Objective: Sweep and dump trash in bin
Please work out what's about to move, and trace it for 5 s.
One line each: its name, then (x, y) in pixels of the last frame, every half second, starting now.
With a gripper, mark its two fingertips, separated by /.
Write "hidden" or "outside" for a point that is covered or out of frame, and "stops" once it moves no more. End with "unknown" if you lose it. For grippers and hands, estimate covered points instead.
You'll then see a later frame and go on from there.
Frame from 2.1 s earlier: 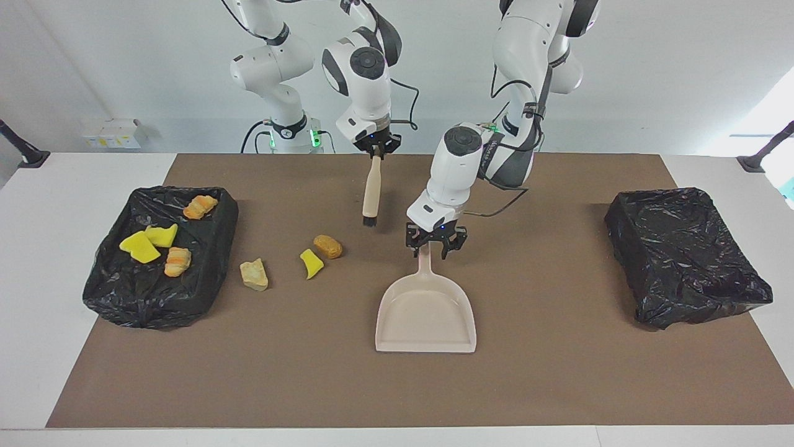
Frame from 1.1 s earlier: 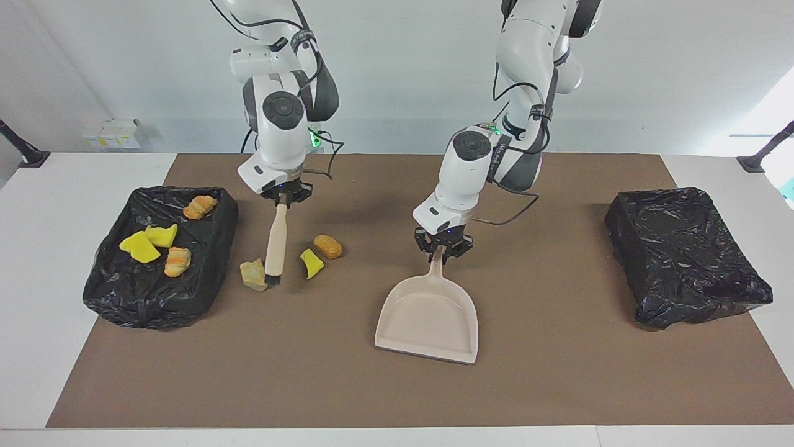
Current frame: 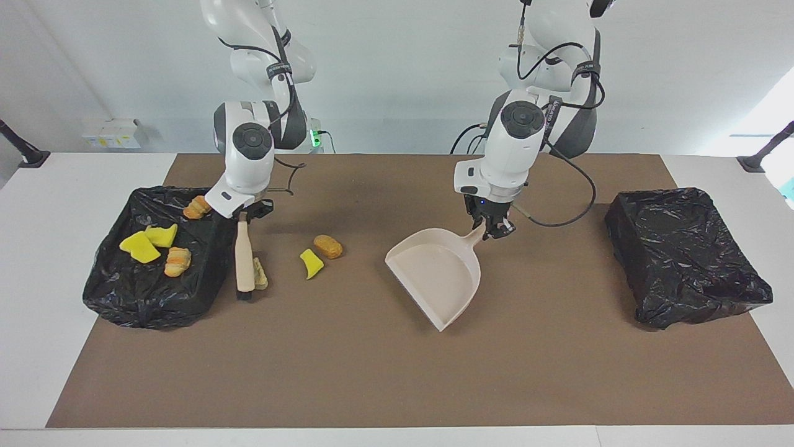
beige hand brush: (244, 257) (278, 253) (300, 246) (302, 242) (302, 237) (308, 237) (334, 238) (377, 234) (405, 229) (392, 222) (388, 202)
beige dustpan: (439, 271) (438, 252) (437, 254) stops
pale bread chunk: (256, 274) (289, 266) (314, 261) (320, 261) (320, 261) (324, 262) (349, 263) (392, 261) (423, 263) (425, 261) (422, 254)
yellow sponge piece: (311, 263) (311, 263) (329, 259) (339, 256) (339, 256) (344, 256) (370, 255) (415, 256) (451, 261) stops
brown bread roll: (328, 246) (328, 246) (332, 243) (337, 238) (337, 238) (337, 238) (358, 238) (397, 237) (432, 239) stops
robot's right gripper: (238, 221)/(248, 221) (273, 219)/(282, 218) (300, 214)/(309, 214) (292, 208)/(301, 208) (297, 202)/(305, 202) (308, 201)/(316, 201) (338, 203)/(346, 204) (381, 199)/(389, 199) (415, 196)/(423, 196) (398, 184)/(406, 185) (377, 167)/(386, 167)

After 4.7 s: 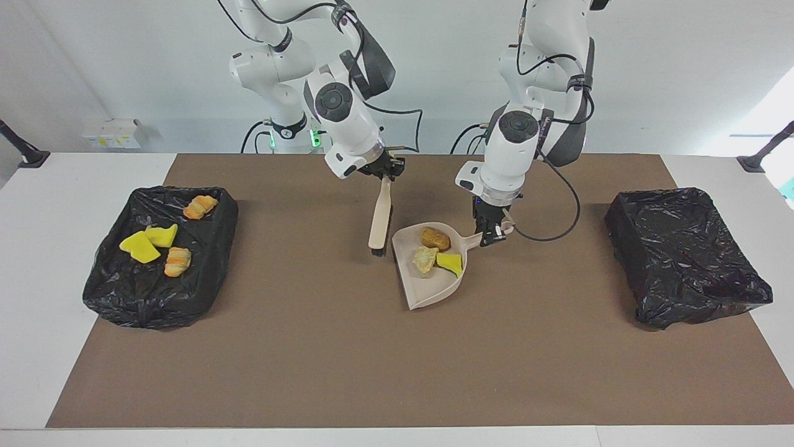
beige hand brush: (381, 215) (392, 195) (405, 178) (416, 178) (424, 180) (421, 178) stops
beige dustpan: (433, 260) (431, 253) (432, 248) (470, 242) (514, 233) (568, 220) (622, 208) (665, 201) (708, 201) (745, 201) (757, 201)
pale bread chunk: (424, 260) (421, 252) (422, 245) (459, 239) (503, 232) (557, 220) (611, 208) (654, 202) (694, 202) (712, 205) (699, 229)
yellow sponge piece: (449, 263) (445, 258) (444, 255) (483, 250) (529, 243) (585, 228) (641, 215) (685, 207) (729, 204) (750, 204) (757, 209)
brown bread roll: (435, 238) (434, 233) (435, 228) (472, 221) (515, 211) (566, 197) (617, 184) (657, 178) (695, 178) (701, 184) (681, 217)
robot's left gripper: (479, 237)/(484, 246) (479, 236)/(482, 246) (480, 237)/(482, 246) (524, 235)/(526, 246) (569, 223)/(573, 234) (619, 206)/(624, 218) (682, 188)/(688, 199) (728, 175)/(736, 186) (776, 166)/(786, 176) outside outside
robot's right gripper: (384, 178)/(392, 178) (382, 159)/(391, 158) (398, 146)/(406, 145) (410, 143)/(418, 142) (418, 154)/(425, 153) (411, 151)/(435, 150) (401, 150)/(432, 150) (370, 158)/(406, 154) (296, 173)/(336, 165) (216, 178)/(260, 173) (175, 175)/(218, 175)

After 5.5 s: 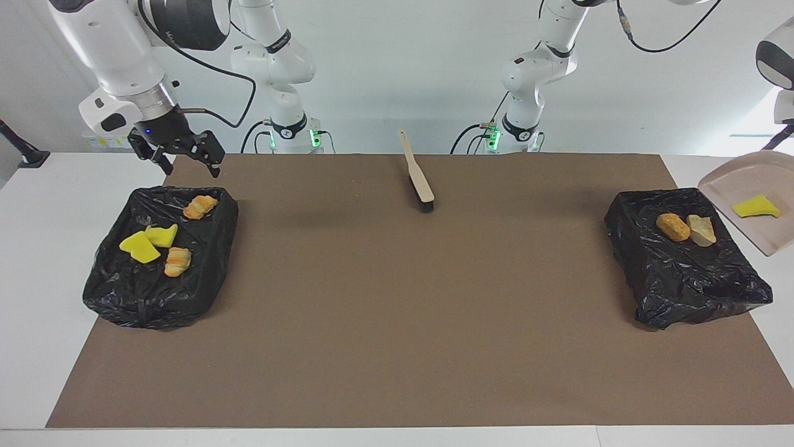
beige dustpan: (762, 199) (769, 193) (763, 194) (739, 197) (720, 202) (720, 198) (684, 207) (635, 217) (553, 216) (480, 228) (464, 260)
yellow sponge piece: (757, 207) (756, 205) (737, 211) (698, 225) (675, 239) (672, 241) hidden hidden (672, 241) stops
robot's left gripper: outside outside outside (791, 142)/outside (753, 152)/(765, 160) (769, 139)/(783, 147) (733, 148)/(747, 156) (684, 166)/(696, 174) (606, 177)/(614, 187) (525, 185)/(534, 194) (488, 206)/(500, 211)

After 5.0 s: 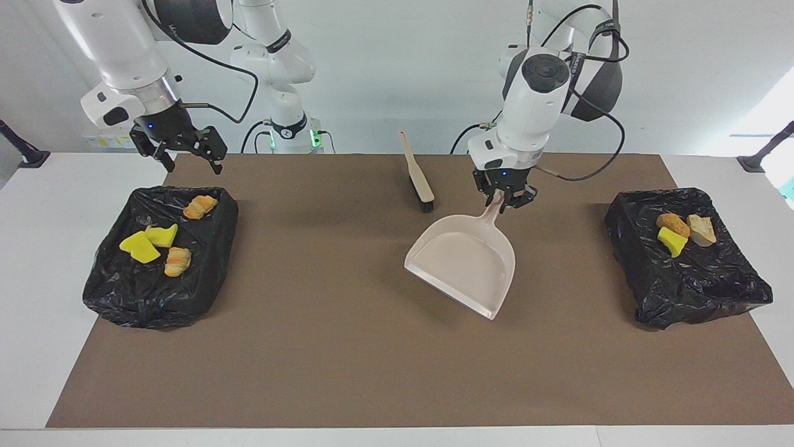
beige dustpan: (465, 258) (444, 283) (434, 294) (425, 297) stops
robot's left gripper: (491, 205)/(503, 211) (449, 228)/(461, 230) (429, 242)/(440, 242) (419, 247)/(431, 248) (418, 248)/(438, 249) (458, 260)/(494, 262) (525, 249)/(562, 249) (587, 208)/(625, 207) (600, 157)/(641, 156) (603, 138)/(645, 137) (603, 138)/(645, 137)

